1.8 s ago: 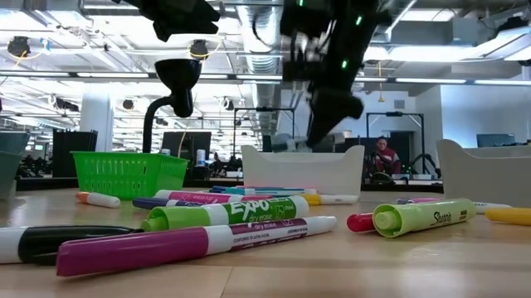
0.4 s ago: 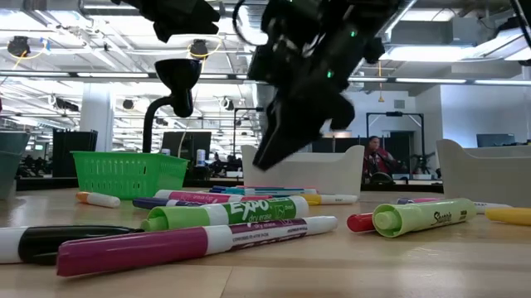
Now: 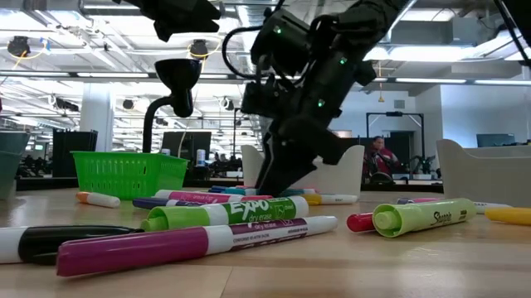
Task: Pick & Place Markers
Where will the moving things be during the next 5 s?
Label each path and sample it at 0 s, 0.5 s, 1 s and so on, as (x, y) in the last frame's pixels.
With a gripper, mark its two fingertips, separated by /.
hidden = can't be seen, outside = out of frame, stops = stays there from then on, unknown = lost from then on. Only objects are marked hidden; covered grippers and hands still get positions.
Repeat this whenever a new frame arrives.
teal marker: (270, 191) (272, 143) hidden hidden hidden hidden hidden hidden hidden hidden hidden
dark blue marker: (252, 190) (252, 190) (252, 190) (252, 190) (252, 190) (252, 190) (255, 190) (265, 160) (289, 137) hidden hidden
white marker with yellow cap: (324, 199) (334, 202) stops
robot's left gripper: (219, 29)/(220, 18) (220, 26)/(221, 15) (219, 26)/(221, 15) (220, 25)/(221, 14) (220, 26)/(221, 15) (220, 25)/(221, 14) (221, 23)/(222, 12) (221, 23)/(222, 12) (221, 24)/(222, 11) (242, 70)/(244, 63) (248, 130)/(251, 126)
robot's right gripper: (259, 207)/(256, 202) (258, 144)/(258, 144) (298, 168)/(299, 167) (285, 189)/(286, 187) (273, 136)/(273, 137) (237, 172)/(237, 170) (238, 201)/(239, 198) (246, 182)/(246, 180) (280, 102)/(281, 103) (283, 164)/(284, 164) (282, 146)/(284, 147)

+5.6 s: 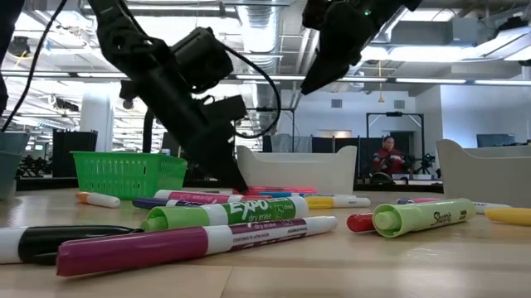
pink highlighter: (275, 191) (273, 191) (218, 108) (42, 126) hidden hidden hidden hidden hidden hidden hidden
thick pink Expo marker: (214, 199) (214, 199) (214, 199) (214, 199) (214, 199) (214, 199) (214, 199) (213, 199) (234, 199) (262, 202) (299, 106)
dark purple Expo marker: (189, 206) (189, 206) (189, 206) (189, 206) (189, 206) (189, 206) (189, 206) (187, 206) (178, 208) (158, 210) (174, 207)
white marker with yellow cap: (334, 202) (334, 202) (334, 202) (334, 202) (334, 202) (334, 202) (334, 202) (334, 202) (337, 202) (355, 201) (348, 201)
robot's left gripper: (240, 188)/(244, 190) (244, 197)/(245, 198) (203, 109)/(202, 105) outside outside outside (112, 57)/(105, 42) (193, 72)/(194, 68) (203, 41)/(205, 35) (203, 34)/(204, 28) (205, 31)/(206, 25)
robot's right gripper: (302, 88)/(302, 93) (303, 88)/(303, 92) (307, 89)/(306, 93) (307, 87)/(306, 91) (307, 87)/(305, 91) (306, 85)/(304, 89) (311, 119)/(307, 124) (233, 143)/(238, 149) (208, 201)/(218, 200) (220, 213)/(222, 210) (257, 110)/(258, 111)

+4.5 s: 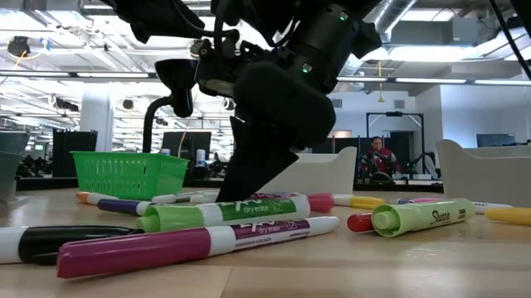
thick pink Expo marker: (262, 202) (299, 106) (308, 103) (307, 156) hidden hidden hidden hidden hidden hidden hidden
yellow-green Sharpie highlighter: (423, 217) (423, 217) (423, 217) (423, 217) (423, 217) (426, 217) (434, 218) (427, 194) (381, 5) (306, 17) (265, 43)
dark purple Expo marker: (158, 210) (174, 207) (189, 204) (208, 203) (229, 202) (247, 201) (254, 201) stops
thin red Expo marker: (393, 218) (393, 218) (393, 218) (393, 218) (393, 218) (389, 217) (378, 215) (366, 214) stops
robot's left gripper: (203, 34)/(204, 28) (205, 31)/(206, 25) (206, 31)/(207, 25) (210, 41)/(213, 36) (209, 47)/(211, 42) (209, 47)/(211, 42) (210, 44)/(212, 39) (211, 41)/(214, 36) (214, 40)/(215, 34) (261, 60)/(265, 56) (271, 48)/(274, 36)
robot's right gripper: (220, 213)/(222, 210) (257, 110)/(258, 111) (276, 93)/(277, 94) (271, 159)/(273, 159) (279, 121)/(280, 124) (434, 94)/(385, 111) (463, 230)/(408, 218) (448, 231)/(423, 226) outside outside (245, 11)/(244, 16)

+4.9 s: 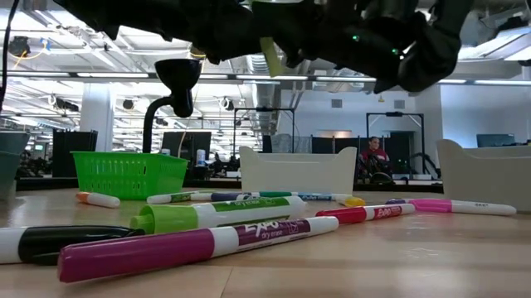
yellow-green Sharpie highlighter: (267, 43) (257, 43) (202, 42) (72, 31) hidden hidden hidden hidden hidden hidden hidden
thick green Expo marker: (218, 214) (218, 214) (218, 214) (218, 214) (218, 214) (218, 214) (218, 214) (218, 214) (218, 212) (219, 209) (270, 99)
robot's left gripper: (272, 45)/(275, 32) (271, 45)/(272, 41) (244, 52)/(245, 48) (62, 62)/(57, 51) outside outside (43, 94)/(44, 70) (186, 43)/(185, 30) (194, 61)/(197, 52) stops
robot's right gripper: (250, 10)/(249, 15) (240, 9)/(239, 15) outside/(234, 9) (256, 8)/(252, 24) (256, 13)/(252, 28) (256, 13)/(252, 28) (267, 26)/(260, 43) (295, 115)/(261, 123) (279, 214)/(234, 204) (253, 212)/(246, 209) (285, 105)/(282, 103)

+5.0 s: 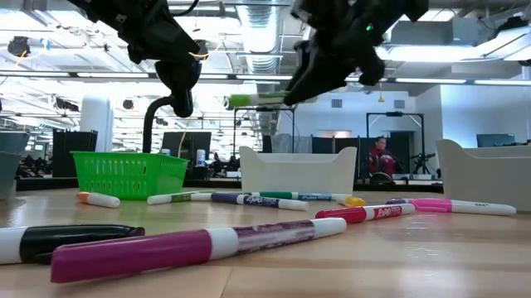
thick red marker: hidden hidden hidden hidden hidden hidden hidden (453, 36) (310, 89) (297, 156) hidden
magenta Expo marker: (199, 247) (215, 260) (220, 266) (221, 266) (218, 264) stops
robot's left gripper: (195, 61)/(198, 52) (195, 61)/(199, 51) (195, 60)/(199, 50) (196, 60)/(200, 50) (197, 58)/(202, 46) (198, 55)/(203, 44) (201, 55)/(206, 44) (202, 54)/(207, 43) stops
robot's right gripper: (285, 105)/(282, 103) (309, 178)/(308, 175) (311, 148)/(307, 143) (489, 39)/(463, 59) outside outside outside (459, 53)/(456, 57) (313, 102)/(315, 102) (305, 168)/(305, 165) (294, 148)/(296, 143)

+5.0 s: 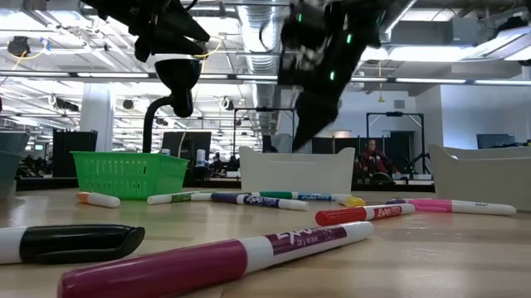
dark purple Expo marker: (259, 201) (259, 201) (259, 201) (257, 201) (248, 189) (260, 149) (269, 127) (298, 123) (345, 114) (393, 104) (494, 130)
robot's left gripper: (203, 52)/(209, 40) (207, 44)/(205, 27) (251, 122)/(245, 116) (244, 196)/(239, 198) (240, 202)/(239, 202) (258, 135)/(258, 135) (257, 131)/(257, 131) (257, 131)/(257, 131) (261, 124)/(262, 124) (262, 83)/(265, 79) (254, 73)/(256, 69)
robot's right gripper: (294, 148)/(296, 143) (333, 64)/(331, 68) (331, 90)/(330, 95) (324, 84)/(324, 89) (323, 82)/(323, 87) (311, 107)/(308, 113) (280, 128)/(278, 132) (277, 131)/(277, 131) (292, 140)/(292, 141) (407, 96)/(407, 97) outside

